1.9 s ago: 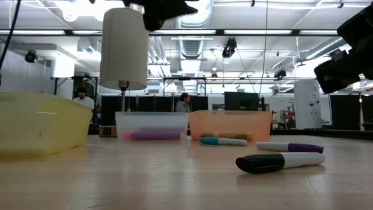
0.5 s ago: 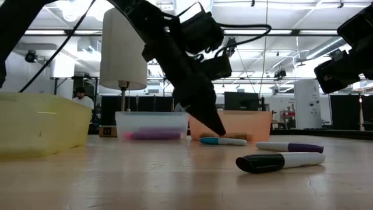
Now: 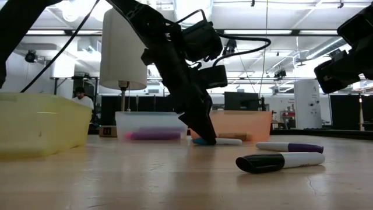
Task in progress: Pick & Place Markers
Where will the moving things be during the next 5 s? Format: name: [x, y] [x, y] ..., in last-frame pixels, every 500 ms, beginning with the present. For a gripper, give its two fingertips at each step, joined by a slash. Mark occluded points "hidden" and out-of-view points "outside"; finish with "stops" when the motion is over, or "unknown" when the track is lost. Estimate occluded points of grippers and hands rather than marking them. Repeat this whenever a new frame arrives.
teal-capped marker: [217, 141] [214, 111] [114, 75] [72, 86] [47, 93] hidden hidden hidden hidden hidden hidden
purple-capped marker: [290, 148] [290, 148] [290, 148] [290, 148] [290, 148] [290, 148] [290, 148] [290, 148] [290, 148] [290, 148] [282, 142]
robot's left gripper: [213, 141]/[212, 142] [211, 112]/[211, 112] [115, 77]/[114, 76] [47, 100]/[46, 97] [49, 98]/[48, 93] [68, 80]/[69, 68] [81, 77]/[82, 65] [84, 68]/[83, 54] [93, 55]/[92, 40] [95, 53]/[94, 38] [96, 52]/[95, 37]
robot's right gripper: [331, 69]/[324, 72] [331, 69]/[324, 72] [331, 69]/[324, 72] [331, 69]/[324, 72] [331, 69]/[324, 72] [305, 25]/[302, 32] outside outside [281, 84]/[291, 88] [290, 139]/[297, 134] [297, 158]/[298, 157]

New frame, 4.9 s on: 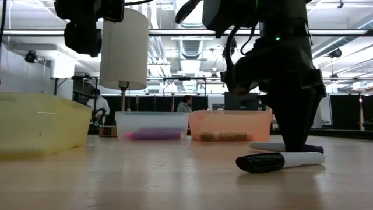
purple-capped marker: [287, 148] [265, 121] [184, 58] [159, 35] [138, 16] [131, 20] [104, 38] hidden hidden hidden hidden
robot's left gripper: [96, 52]/[95, 37] [95, 54]/[94, 39] [124, 32]/[120, 14] [136, 19]/outside [138, 12]/outside [136, 1]/outside [98, 38]/[97, 36] [57, 78]/[56, 76] [64, 85]/[64, 82] [66, 85]/[66, 81] [69, 83]/[69, 80]
robot's right gripper: [299, 161]/[300, 159] [272, 126]/[274, 126] [189, 65]/[191, 68] [141, 21]/[144, 25] [138, 20]/[141, 24] [137, 19]/[139, 23] [144, 27]/[155, 45] [146, 31]/[157, 48] [149, 25]/[157, 44] [264, 66]/[252, 81] [303, 139]/[284, 144]

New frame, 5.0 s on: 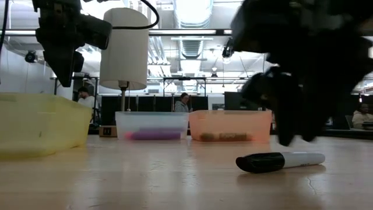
black-capped marker: [280, 162] [286, 161] [215, 152] [143, 43] hidden hidden hidden hidden hidden hidden [136, 140]
robot's left gripper: [69, 83]/[69, 80] [70, 83]/[70, 79] [71, 82]/[71, 78] [89, 53]/[89, 47] outside outside outside outside outside outside outside
robot's right gripper: [303, 139]/[284, 144] [326, 172]/[310, 171] [242, 156]/[242, 156] [160, 52]/[161, 53] [138, 2]/[139, 3] outside outside outside outside outside outside

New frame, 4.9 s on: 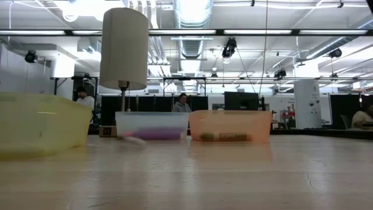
black-capped marker: [132, 140] [155, 141] [179, 142] [194, 143] [193, 142] [193, 142] [184, 43] hidden hidden hidden hidden
robot's right gripper: outside [136, 11]/[137, 12] [179, 69]/[187, 78] [201, 124]/[195, 121] [209, 146]/[204, 144] [207, 143]/[206, 143] [193, 50]/[193, 51] outside outside outside outside

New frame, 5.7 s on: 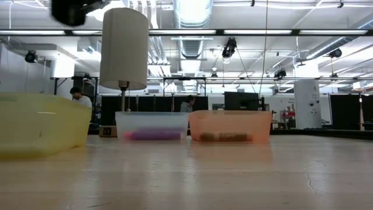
black-capped marker: [87, 6] [49, 48] hidden hidden hidden hidden hidden hidden hidden hidden hidden
robot's left gripper: [105, 2]/outside [56, 70]/[59, 65] [75, 60]/[75, 52] outside outside outside outside outside [72, 26]/[72, 26] [72, 42]/[72, 42] [73, 42]/[73, 42]
robot's right gripper: outside outside outside outside outside outside [285, 10]/[285, 10] [288, 32]/[288, 32] [289, 41]/[289, 42] stops

